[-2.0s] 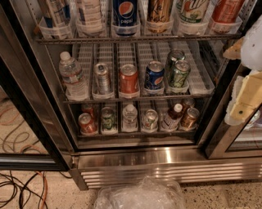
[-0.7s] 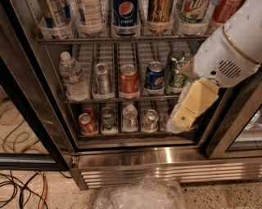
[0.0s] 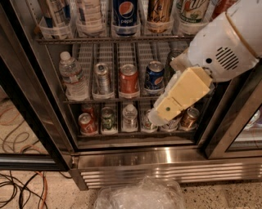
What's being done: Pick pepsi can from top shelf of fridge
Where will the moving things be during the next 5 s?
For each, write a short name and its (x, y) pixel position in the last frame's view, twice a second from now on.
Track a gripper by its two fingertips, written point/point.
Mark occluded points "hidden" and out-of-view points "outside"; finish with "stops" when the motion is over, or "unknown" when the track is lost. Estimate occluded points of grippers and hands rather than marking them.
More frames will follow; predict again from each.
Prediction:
robot gripper: (154, 120)/(172, 64) (140, 115)/(157, 59) (126, 110)/(142, 54) (110, 102)/(137, 57) (82, 113)/(131, 80) (58, 115)/(124, 94) (52, 90)/(120, 84) (52, 85)/(118, 82) (55, 72)/(117, 78) (58, 65)/(118, 75) (60, 61)/(119, 72)

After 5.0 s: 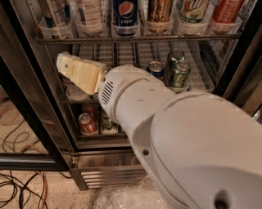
robot gripper: (60, 61)/(119, 72) (74, 45)/(129, 55) (79, 27)/(133, 38) (73, 25)/(128, 35) (74, 21)/(128, 28) (86, 21)/(137, 26) (94, 24)/(141, 29) (102, 22)/(145, 27) (105, 14)/(145, 18) (108, 7)/(143, 10) (110, 6)/(141, 8)

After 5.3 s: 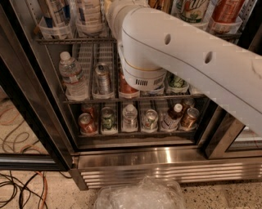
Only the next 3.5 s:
blue Pepsi can: hidden hidden hidden (122, 3) (117, 3) (112, 3) (113, 13) (117, 28)
robot gripper: (111, 5)/(139, 7) outside outside outside outside outside outside (101, 29)/(133, 20)

